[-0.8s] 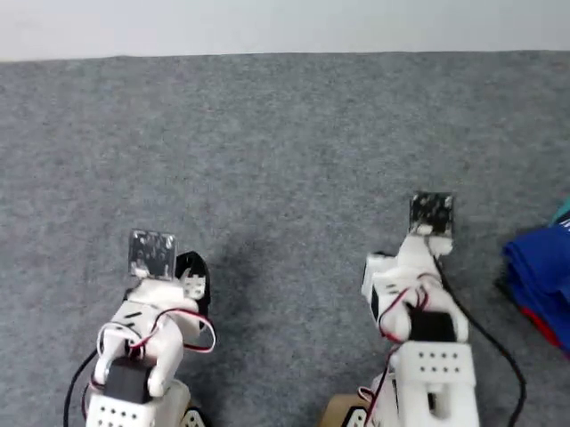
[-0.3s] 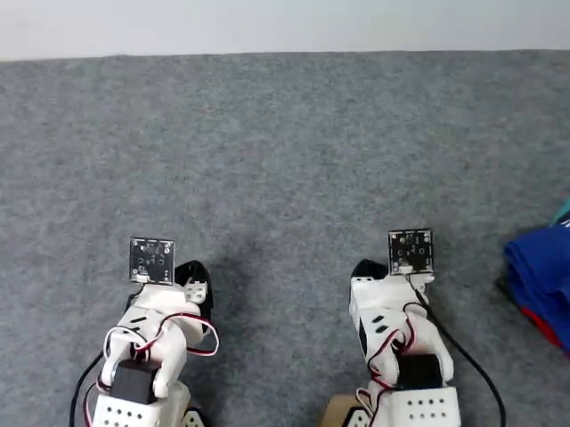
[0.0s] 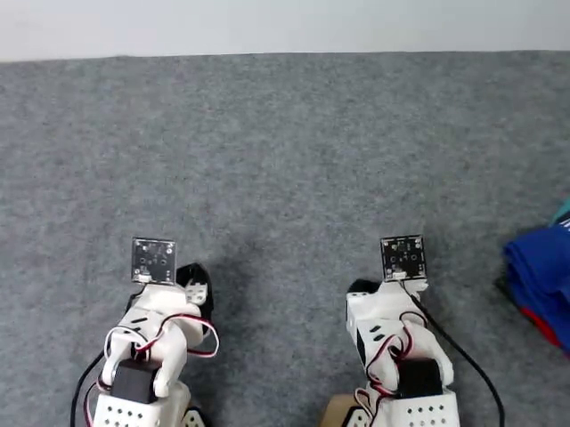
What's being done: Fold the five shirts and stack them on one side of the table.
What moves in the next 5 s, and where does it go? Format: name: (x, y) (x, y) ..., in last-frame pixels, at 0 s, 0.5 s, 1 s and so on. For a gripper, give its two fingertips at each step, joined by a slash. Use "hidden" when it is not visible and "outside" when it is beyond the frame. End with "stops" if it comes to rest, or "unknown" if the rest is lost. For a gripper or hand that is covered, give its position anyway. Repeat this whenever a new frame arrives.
left gripper: (196, 264)/(190, 266) (195, 292)/(189, 291) (181, 290)/(175, 290) stops
right gripper: (366, 281)/(359, 280) (368, 311)/(361, 310) stops

